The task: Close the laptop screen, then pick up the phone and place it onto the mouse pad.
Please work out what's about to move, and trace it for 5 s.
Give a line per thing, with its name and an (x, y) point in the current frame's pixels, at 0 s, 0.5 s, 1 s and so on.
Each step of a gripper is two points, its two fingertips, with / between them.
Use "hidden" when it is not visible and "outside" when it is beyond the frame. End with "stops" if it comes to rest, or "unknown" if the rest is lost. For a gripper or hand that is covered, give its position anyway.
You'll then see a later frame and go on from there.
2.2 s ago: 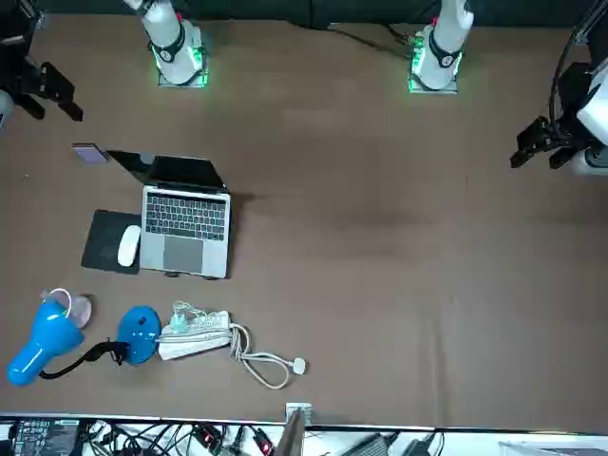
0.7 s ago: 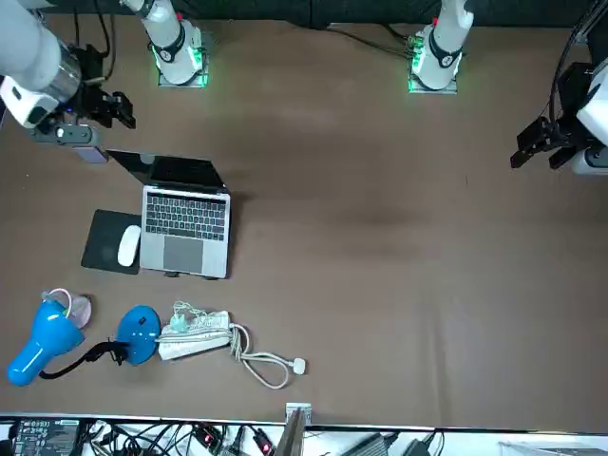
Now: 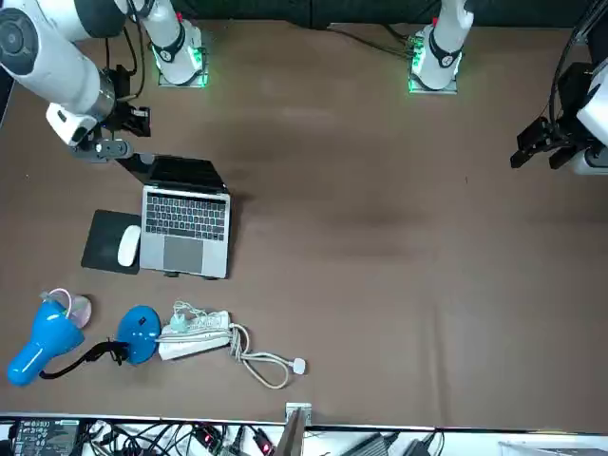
silver laptop: (180, 215) (181, 217) (184, 223) (184, 227) (184, 230) stops
left gripper: (148, 135)/(134, 135) (156, 152)/(144, 152) (160, 168)/(149, 168) (162, 185)/(152, 186) (164, 201)/(154, 204) (170, 220)/(160, 224) (158, 221)/(148, 226) (120, 200)/(108, 205) (98, 180)/(81, 191) (88, 157)/(67, 180) (84, 145)/(67, 174)

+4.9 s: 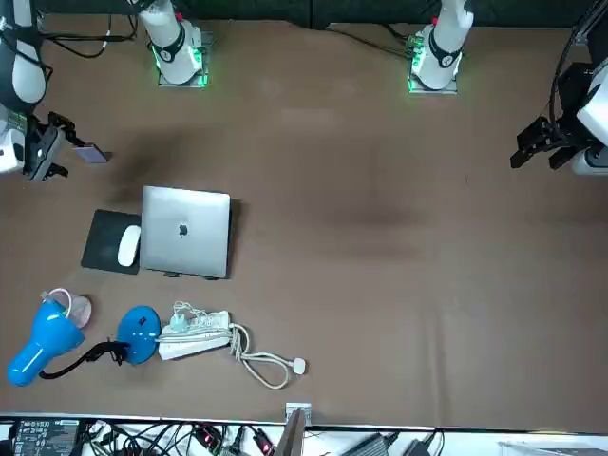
small lavender phone: (90, 153) (90, 153) (90, 153) (90, 153) (90, 153) (90, 153) (89, 156) (88, 196) (90, 223) (91, 235) (92, 247)
left gripper: (84, 145)/(67, 175) (84, 142)/(70, 171) (85, 138)/(74, 167) (85, 134)/(78, 162) (89, 138)/(83, 162) (92, 145)/(88, 158) (89, 149)/(85, 160) (87, 186)/(82, 197) (89, 213)/(83, 224) (90, 225)/(84, 236) (91, 237)/(85, 248)

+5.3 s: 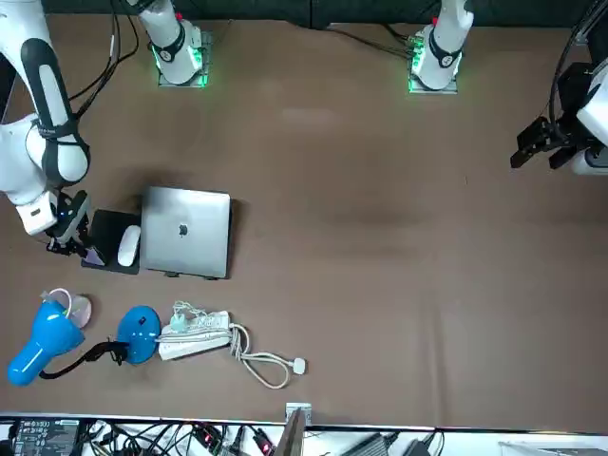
small lavender phone: (92, 255) (93, 256) (94, 256) (94, 251) (100, 246) stops
left gripper: (92, 245)/(85, 256) (93, 247)/(87, 258) (95, 246)/(88, 258) (98, 237)/(86, 258) (94, 227)/(76, 255) (86, 222)/(65, 251) (73, 220)/(48, 247) (71, 215)/(42, 238) (80, 200)/(47, 215) (90, 170)/(53, 177) (91, 141)/(52, 144)

